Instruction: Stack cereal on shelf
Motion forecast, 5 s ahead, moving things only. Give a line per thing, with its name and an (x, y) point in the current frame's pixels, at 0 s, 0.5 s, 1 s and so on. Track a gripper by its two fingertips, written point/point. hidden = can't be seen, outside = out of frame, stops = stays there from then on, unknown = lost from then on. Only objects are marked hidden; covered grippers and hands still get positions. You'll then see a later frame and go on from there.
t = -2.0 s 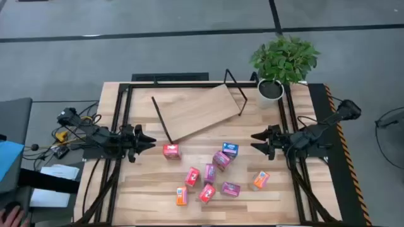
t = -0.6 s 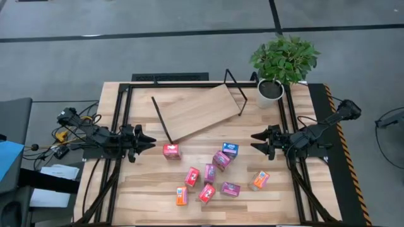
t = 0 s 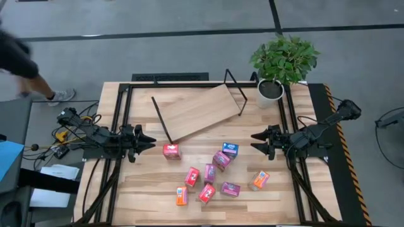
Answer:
blue cereal box: (230, 151) (230, 151) (230, 151) (230, 151) (230, 151) (230, 151) (230, 151) (230, 151) (225, 142) (217, 128) (193, 113)
left gripper: (157, 140)/(156, 146) (157, 135)/(156, 140) (152, 124)/(152, 126) (148, 119)/(148, 122) (145, 114)/(144, 119) (141, 110)/(140, 117) (143, 111)/(142, 118) stops
right gripper: (251, 136)/(250, 144) (251, 136)/(250, 144) (251, 134)/(251, 141) (249, 134)/(248, 143) (246, 135)/(245, 146) (242, 136)/(242, 150) (234, 141)/(232, 156) (231, 145)/(229, 157) (226, 137)/(226, 148) (219, 122)/(220, 133) (193, 107)/(197, 118)

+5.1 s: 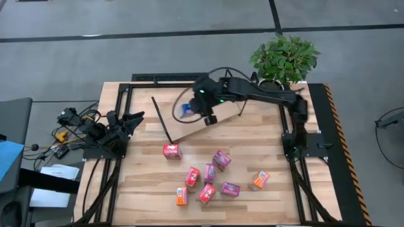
blue cereal box: (187, 110) (177, 117) (176, 114) stops
right gripper: (187, 105)/(191, 115) (176, 112)/(181, 120) (175, 108)/(181, 119) (174, 105)/(181, 118) (193, 117)/(198, 131) (217, 133)/(220, 147) (248, 159)/(254, 170) (256, 179)/(269, 186) (252, 177)/(266, 185) stops

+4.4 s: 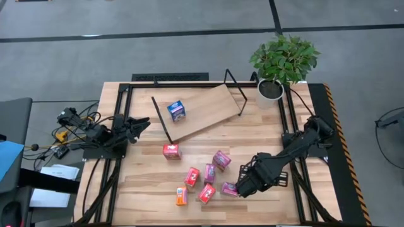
right gripper: (251, 175)/(266, 184) (252, 175)/(265, 183) (253, 175)/(263, 182) (253, 175)/(263, 182) (253, 174)/(263, 182) (253, 173)/(265, 181) (250, 174)/(265, 184) (249, 177)/(263, 186) (247, 178)/(258, 185) (245, 176)/(255, 184) (237, 152)/(243, 162)

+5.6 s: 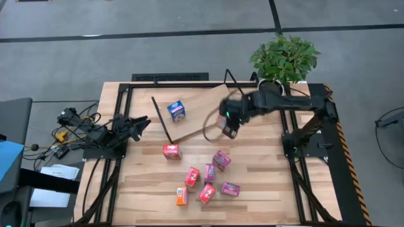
orange cereal box: (223, 124) (201, 116) (183, 118) stops
right gripper: (225, 117)/(226, 129) (201, 110)/(204, 121) (182, 113)/(186, 123) (180, 111)/(184, 121) (179, 110)/(184, 120) (180, 109)/(185, 119) (181, 107)/(186, 118) (183, 105)/(188, 116) (187, 104)/(189, 113) (184, 107)/(186, 115) (183, 109)/(186, 116)

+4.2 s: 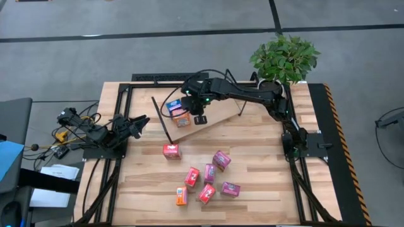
orange cereal box: (182, 196) (182, 196) (182, 196) (182, 196) (182, 196) (182, 196) (182, 196) (182, 196) (182, 196) (177, 183) hidden
left gripper: (146, 115)/(150, 119) (146, 115)/(150, 119) (146, 115)/(150, 119) (146, 115)/(150, 119) (146, 115)/(150, 119) (148, 117)/(152, 122) (152, 122)/(154, 128) (154, 126)/(155, 132) (155, 128)/(156, 134) stops
right gripper: (184, 106)/(187, 114) (184, 108)/(186, 116) (183, 110)/(186, 117) (182, 112)/(185, 119) (183, 110)/(185, 118) (185, 121)/(189, 131) (184, 148)/(191, 159) (179, 178)/(190, 187) (176, 192)/(188, 200) (176, 183)/(185, 193) (179, 180)/(180, 192)

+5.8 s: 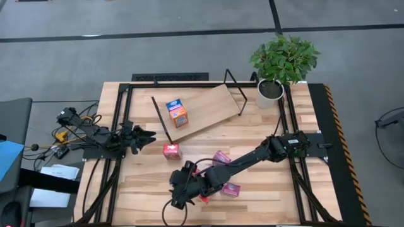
orange cereal box: hidden hidden hidden (179, 188) (178, 188) (177, 187) (176, 184) (179, 161) (186, 128) (186, 126) (200, 129)
right gripper: (181, 182)/(176, 194) (182, 182)/(177, 194) (182, 183)/(178, 195) (182, 183)/(177, 195) (182, 183)/(177, 194) (181, 183)/(176, 194) (180, 179)/(176, 190) (182, 155)/(181, 166) (187, 122)/(190, 133) (185, 119)/(192, 129) (198, 120)/(206, 129)

